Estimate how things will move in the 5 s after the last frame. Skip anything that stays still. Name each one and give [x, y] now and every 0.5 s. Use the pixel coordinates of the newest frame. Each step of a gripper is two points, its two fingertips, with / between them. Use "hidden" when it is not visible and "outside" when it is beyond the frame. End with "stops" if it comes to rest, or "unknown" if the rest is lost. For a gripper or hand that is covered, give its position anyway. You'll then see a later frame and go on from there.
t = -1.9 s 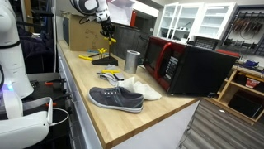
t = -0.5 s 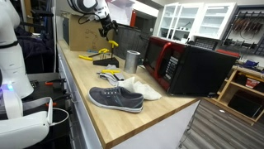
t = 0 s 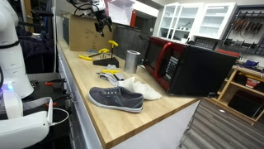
large yellow T-handle hex key: [112, 74] [112, 74] [112, 74] [112, 74] [112, 74] [112, 74] [112, 74] [112, 74] [112, 74] [113, 67] [115, 57]
gray cloth: [111, 75] [111, 75] [111, 75] [111, 75] [111, 75] [111, 75] [111, 75] [111, 75] [111, 76] [110, 72] [109, 67]
gripper: [104, 36]/[111, 31] [100, 37]/[106, 34] [105, 47]/[107, 46] [106, 50]/[107, 50] [108, 55]/[109, 55] [104, 64]/[103, 61] [105, 67]/[103, 63] [107, 69]/[105, 66] [109, 72]/[108, 70] [109, 71]/[108, 70] [112, 58]/[112, 57]

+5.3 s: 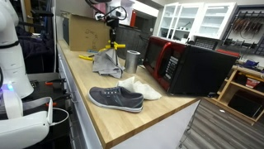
large yellow T-handle hex key: [116, 50] [114, 47] [111, 47] [107, 48] [104, 57] [106, 68] [108, 75] stops
gray cloth: [108, 64] [109, 61] [107, 62] [103, 64] [101, 67] [101, 70] stops
gripper: [113, 47]/[112, 46] [110, 44]/[110, 43] [109, 41]/[109, 40] [106, 43]/[106, 43] [103, 54]/[104, 53] [105, 65]/[106, 64] [108, 66]/[108, 65] [112, 62]/[113, 60] [109, 67]/[114, 63] [110, 68]/[115, 64] [111, 71]/[115, 66]

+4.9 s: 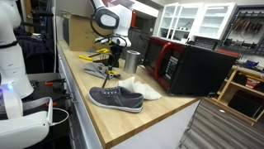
gripper: [111, 70]/[115, 65] [111, 73]/[115, 69] [112, 74]/[114, 72] [111, 74]/[114, 70] [111, 74]/[113, 72] [110, 74]/[113, 71] [109, 74]/[113, 71] [107, 73]/[111, 69] [107, 73]/[110, 70] stops

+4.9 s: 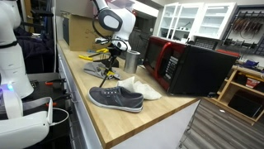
gripper: [107, 72]/[109, 70] [108, 71]/[108, 71] [107, 72]/[108, 70] [106, 72]/[107, 71] [107, 72]/[107, 71] [110, 65]/[110, 64] [106, 67]/[108, 64] [104, 73]/[105, 70] [103, 69]/[101, 66] [104, 68]/[100, 65] [107, 68]/[98, 64]

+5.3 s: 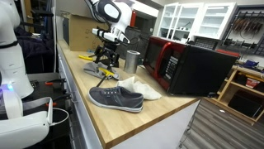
large yellow T-handle hex key: [104, 76] [104, 76] [104, 76] [104, 76] [104, 76] [104, 76] [104, 76] [104, 77] [101, 79] [103, 74] [107, 67]
gripper: [108, 69]/[97, 64] [104, 73]/[91, 65] [105, 78]/[92, 69] [110, 78]/[96, 70] [112, 81]/[98, 74] [112, 83]/[98, 75] [110, 84]/[99, 78] [104, 82]/[100, 80] [102, 82]/[100, 80] [102, 78]/[100, 77] [106, 70]/[104, 70]

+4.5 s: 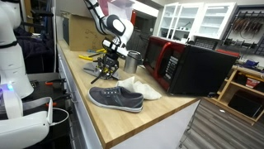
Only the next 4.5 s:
large yellow T-handle hex key: [103, 74] [108, 67] [112, 61] [116, 56] [119, 52] [120, 51] [121, 49] [123, 49] [125, 49] [127, 50]
gripper: [103, 78]/[101, 77] [106, 70]/[104, 69] [110, 66]/[108, 65] [115, 61]/[113, 60] [119, 53]/[117, 52] [121, 45]/[119, 45] [122, 43]/[120, 43] [124, 38]/[122, 38] [125, 41]/[123, 41] [127, 45]/[126, 45]

